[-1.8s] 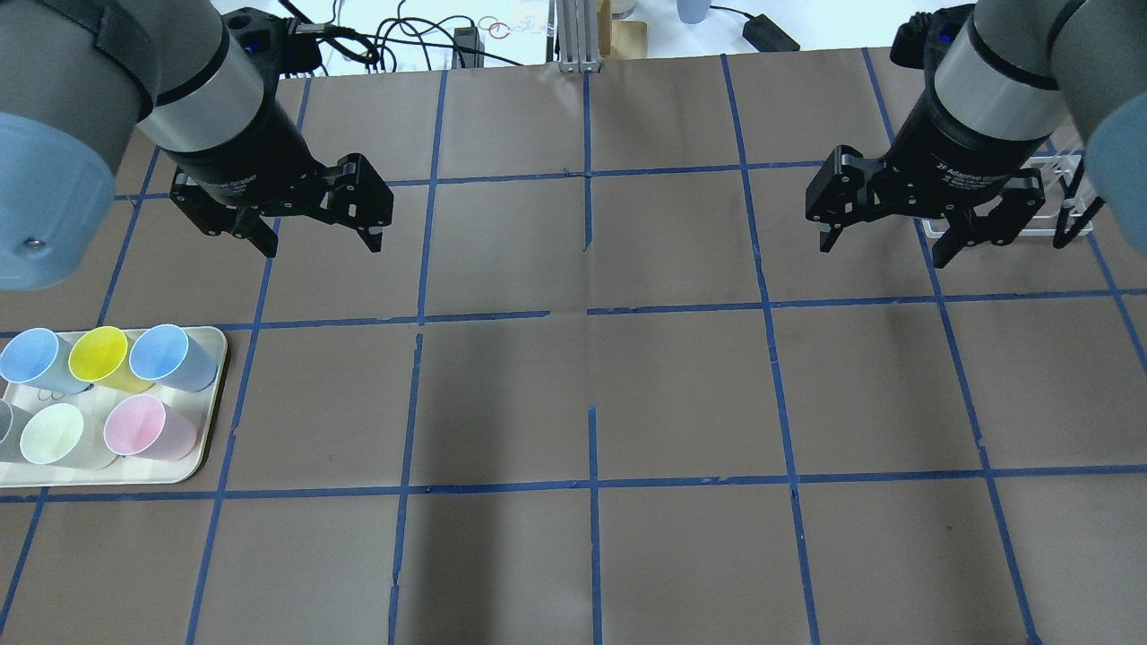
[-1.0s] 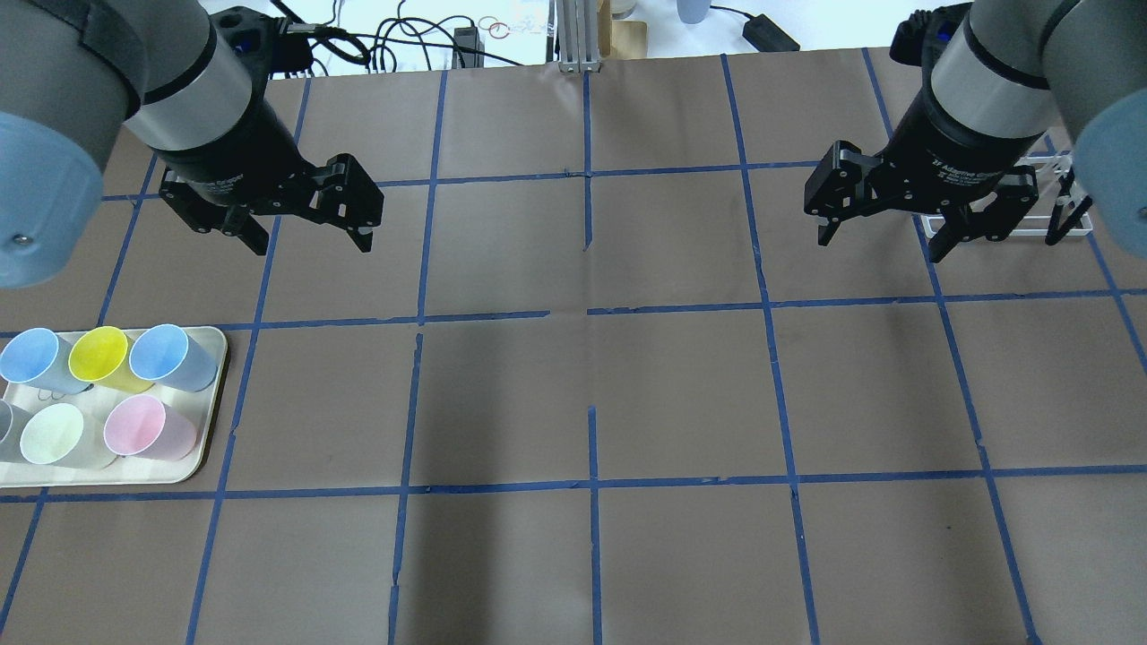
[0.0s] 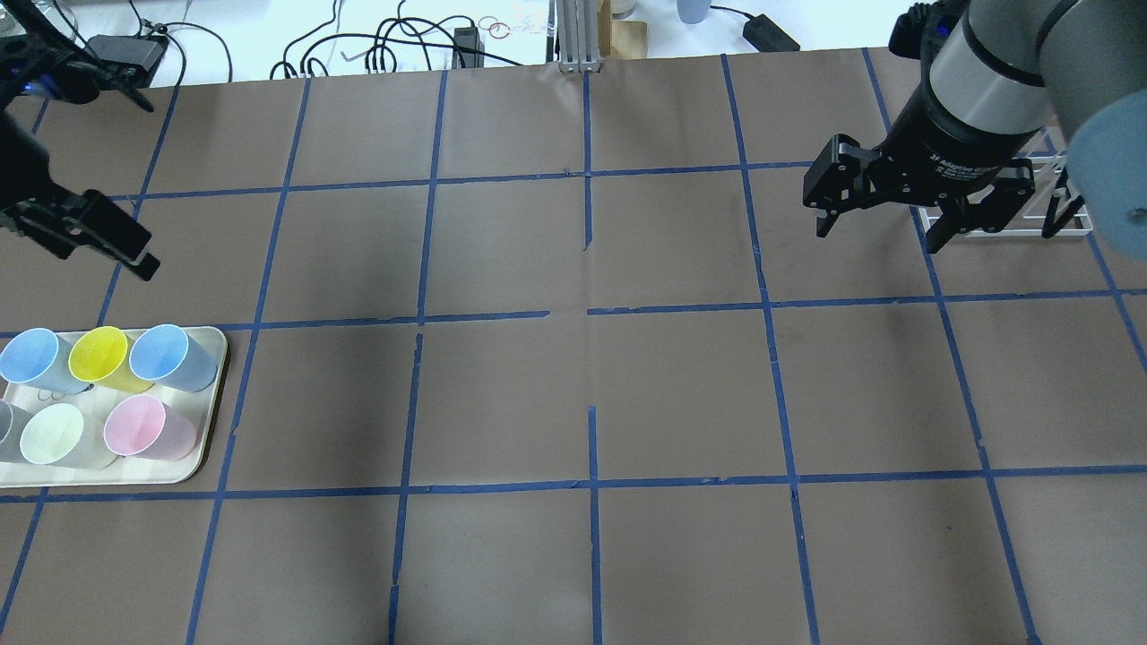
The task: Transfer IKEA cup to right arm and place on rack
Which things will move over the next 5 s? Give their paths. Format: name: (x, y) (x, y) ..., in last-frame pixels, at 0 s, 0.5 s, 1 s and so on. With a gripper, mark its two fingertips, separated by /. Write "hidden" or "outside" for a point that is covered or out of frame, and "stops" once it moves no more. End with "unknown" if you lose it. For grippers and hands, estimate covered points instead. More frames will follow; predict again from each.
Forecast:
robot's left gripper: (75, 253)/(152, 273) (17, 302)/(63, 343) (13, 350)/(36, 399) (18, 370)/(35, 418) (26, 384)/(40, 427) (38, 390)/(50, 431) (44, 394)/(55, 433) (52, 399)/(62, 434) (57, 401)/(66, 435) (60, 407)/(68, 433) (63, 419)/(64, 423)
robot's right gripper: (827, 228)/(927, 243) (825, 232)/(924, 247) (828, 225)/(928, 240) (829, 222)/(929, 238) (829, 223)/(930, 238) (829, 228)/(930, 243) (832, 241)/(935, 256) (836, 241)/(940, 256) (836, 245)/(939, 260) (836, 251)/(940, 266) (834, 255)/(938, 270)

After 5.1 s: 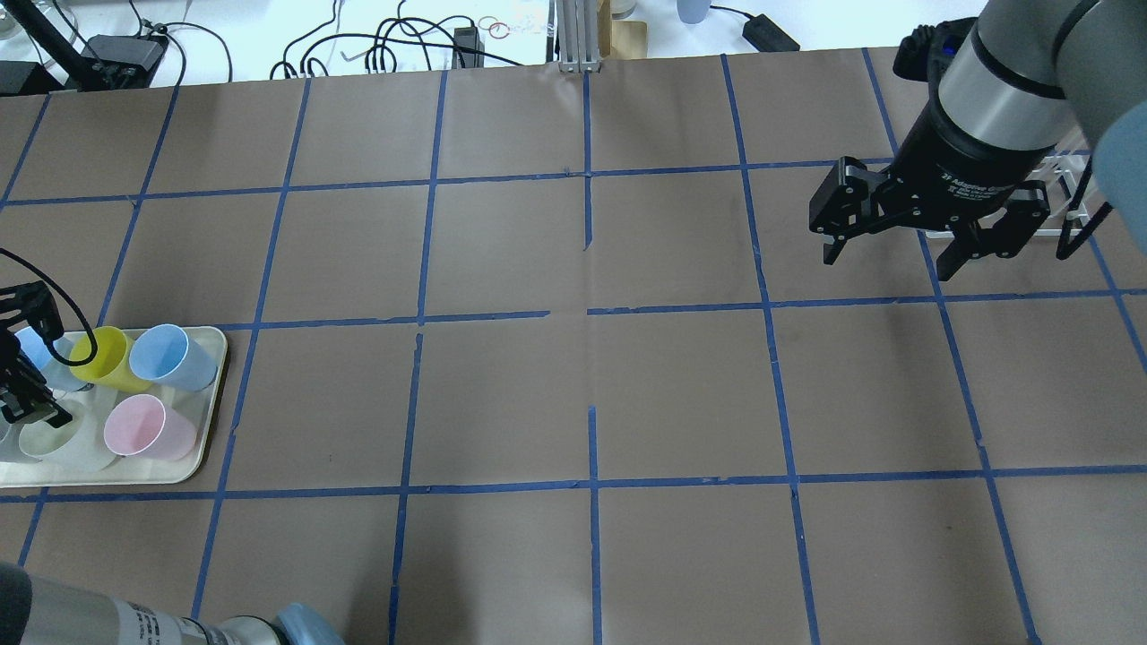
white plastic cup: (63, 434) (46, 429) (29, 392) (48, 354) (159, 302) (266, 245) (393, 162) (469, 124) (526, 106) (544, 108) (547, 111)
robot's left gripper: (62, 420)/(63, 423) (47, 420)/(48, 421) (6, 381)/(7, 382) (23, 344)/(24, 345) (136, 311)/(137, 311) (255, 264)/(255, 263) (390, 187)/(390, 185) (460, 159)/(460, 157) (523, 139)/(523, 136) (535, 145)/(535, 142) (537, 146)/(537, 144)
robot's right gripper: (834, 255)/(937, 271) (835, 256)/(939, 271) (788, 255)/(884, 277) (672, 206)/(751, 252) (612, 142)/(676, 210) (622, 97)/(657, 183) (612, 103)/(634, 191) (607, 84)/(620, 182) (592, 76)/(601, 181) (590, 53)/(595, 167) (568, 52)/(573, 167)

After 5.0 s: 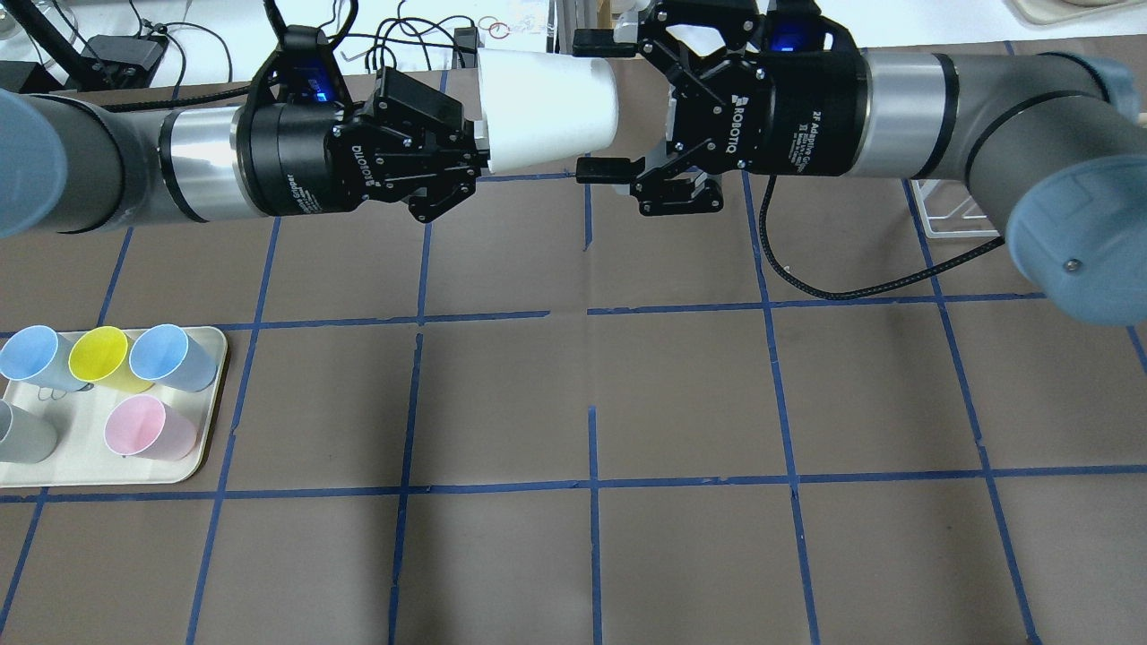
white plastic cup: (547, 111) (548, 111) (547, 109) (578, 83) (642, 53) (741, 73) (848, 156) (936, 197) (994, 174) (1041, 157) (1052, 152)
robot's left gripper: (537, 146)/(537, 144) (539, 147)/(538, 145) (539, 152)/(538, 136) (522, 180)/(514, 89) (493, 202)/(505, 105) (402, 254)/(460, 197) (338, 258)/(424, 236) (312, 235)/(401, 220) (304, 231)/(394, 217) (273, 223)/(366, 213) (269, 221)/(362, 212)
robot's right gripper: (571, 49)/(576, 166) (548, 67)/(556, 167) (544, 75)/(551, 158) (574, 47)/(577, 132) (645, 6)/(639, 93) (736, 41)/(737, 116) (819, 158)/(851, 201) (948, 205)/(1003, 204) (999, 176)/(1056, 166) (1039, 166)/(1095, 153) (1048, 155)/(1102, 143)

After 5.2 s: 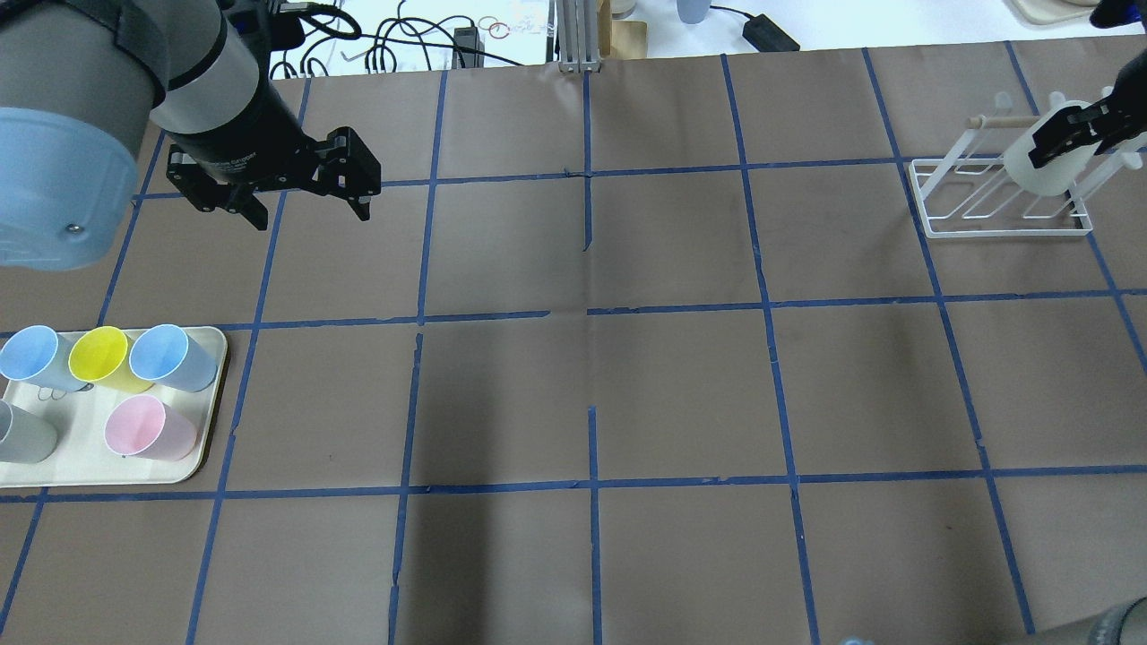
white plastic cup: (1050, 150) (1042, 157) (1033, 164) (1025, 170) (1019, 178) (1011, 188) (1007, 193) (1006, 197) (1011, 195) hidden hidden
robot's right gripper: (1044, 155)/(1098, 144) (1036, 159)/(1088, 147) (1025, 164)/(1076, 154) (1017, 175)/(1067, 165) (1013, 181)/(1061, 172) (1004, 190)/(1050, 182) (996, 192)/(1061, 183) (1007, 185)/(1078, 177) (1022, 183)/(1108, 180) (957, 214)/(1056, 214) (827, 255)/(932, 254)

